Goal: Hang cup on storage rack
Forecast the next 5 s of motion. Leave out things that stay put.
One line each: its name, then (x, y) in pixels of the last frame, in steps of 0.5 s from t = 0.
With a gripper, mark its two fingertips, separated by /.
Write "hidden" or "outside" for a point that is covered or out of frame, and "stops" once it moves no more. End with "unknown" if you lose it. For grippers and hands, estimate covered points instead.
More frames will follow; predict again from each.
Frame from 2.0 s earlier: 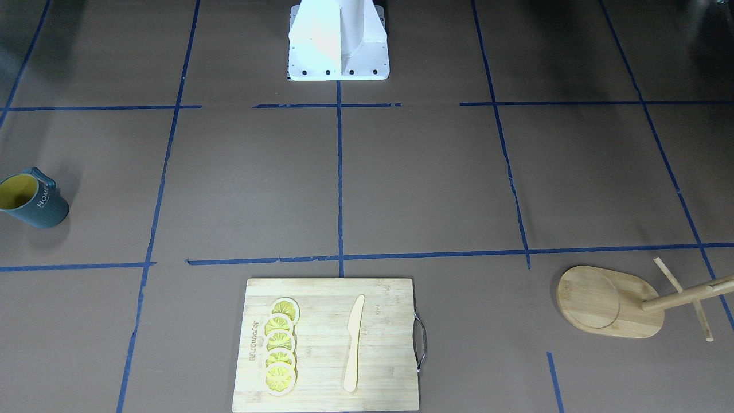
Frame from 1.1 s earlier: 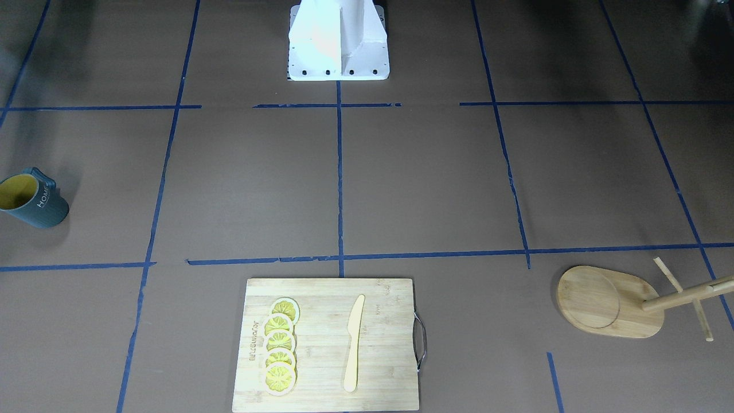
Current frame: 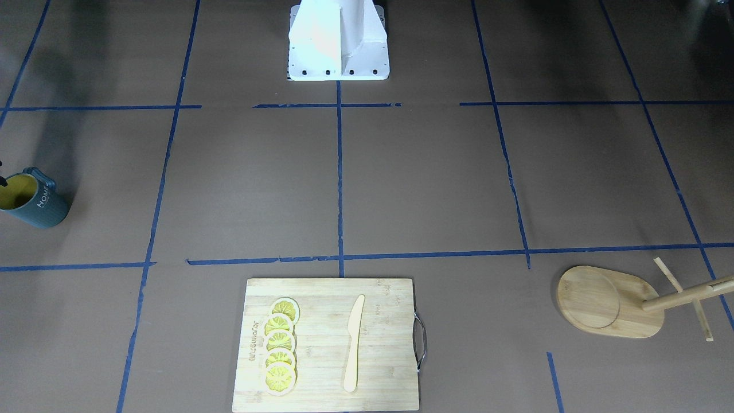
blue mug with yellow interior: (33, 198) (33, 198) (33, 198) (33, 198) (33, 197) (32, 196) (58, 200) (116, 195) (206, 181) (295, 166) (334, 167)
robot's right gripper: (4, 185)/outside (16, 191)/outside (31, 193)/outside (35, 195)/outside (26, 208)/(19, 213) (17, 211)/(15, 212) (20, 211)/(18, 212) (107, 199)/(106, 199) (215, 188)/(213, 188) (293, 164)/(291, 164) (328, 161)/(326, 160)

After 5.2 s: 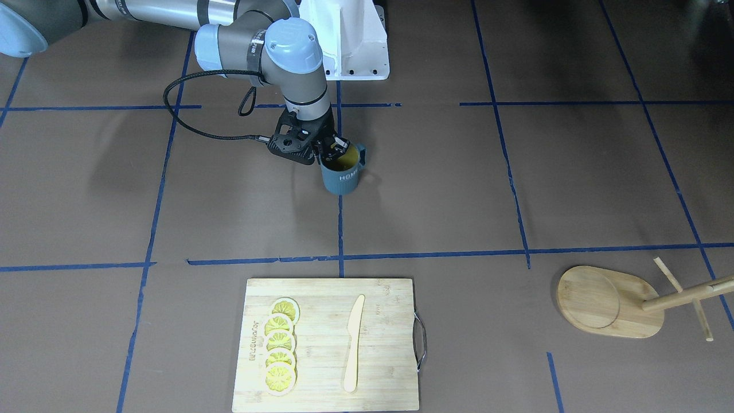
robot's left gripper: outside outside outside outside outside outside outside outside (715, 163)/(672, 133) (603, 178)/(567, 146) (474, 183)/(446, 153)
robot's right gripper: (329, 164)/(325, 163) (338, 165)/(309, 157) (303, 157)/(259, 150) (205, 187)/(154, 189) (58, 203)/outside outside outside outside stops

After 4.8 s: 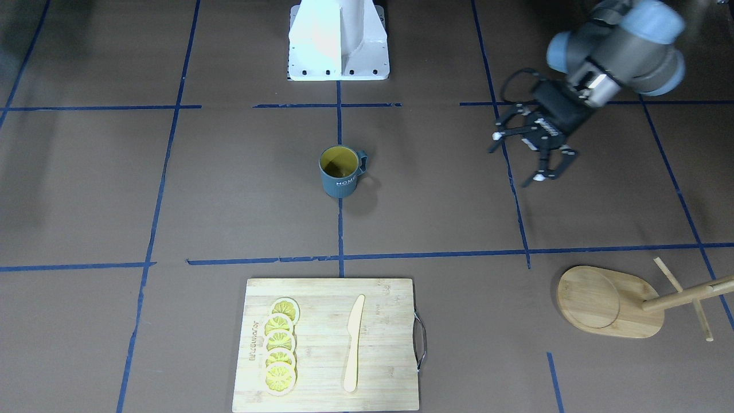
blue mug with yellow interior: (341, 171) (341, 171) (341, 171) (340, 171) (339, 172) (338, 173) (364, 186) (392, 199) (458, 226) (545, 260) (596, 277)
robot's left gripper: (528, 186)/(496, 155) (410, 173)/(386, 145) (381, 177)/(358, 150) (369, 181)/(350, 157) (357, 174)/(352, 167) (357, 170)/(350, 163) (364, 165)/(357, 159) (388, 177)/(383, 172) (444, 204)/(444, 202) (518, 230)/(526, 231) (590, 255)/(604, 257)

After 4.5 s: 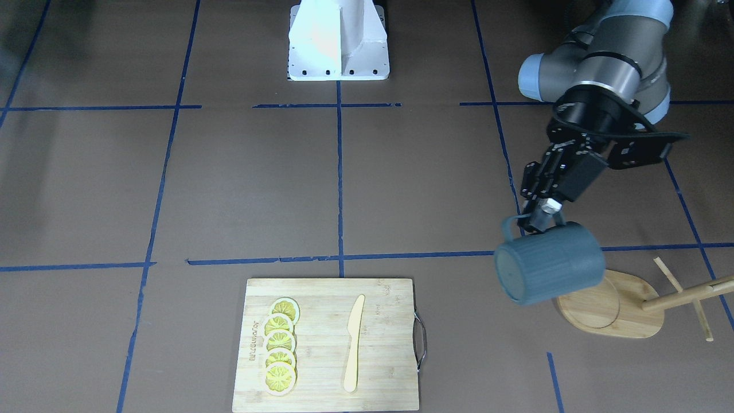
blue mug with yellow interior: (549, 262) (599, 278) (648, 294) (690, 306) (693, 300) (696, 293) (699, 287) (701, 286) (703, 288) (705, 298) (705, 304)
robot's left gripper: (522, 231)/(530, 232) (593, 257)/(607, 259) (645, 279)/(661, 282) (670, 275)/(687, 278) (678, 267)/(694, 269) (683, 257)/(698, 259) (683, 258)/(697, 260) (684, 259)/(699, 261) (686, 256)/(701, 258) (679, 252)/(711, 255) (674, 229)/outside

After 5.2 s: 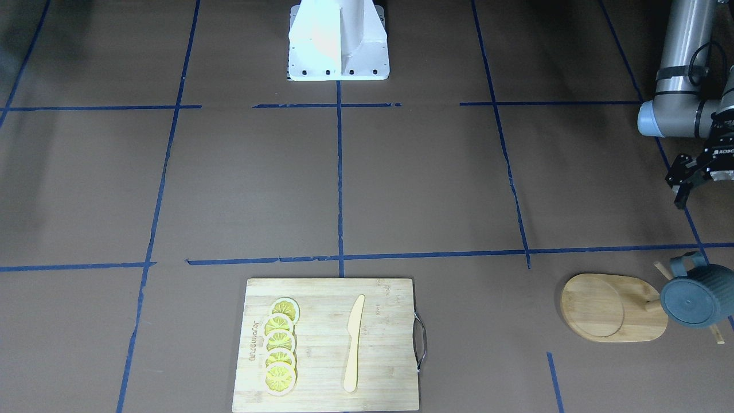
robot's left gripper: (679, 210)/outside (681, 172)/outside (680, 169)/(712, 151) (686, 182)/(680, 160) (723, 197)/(685, 181) outside outside outside outside outside outside

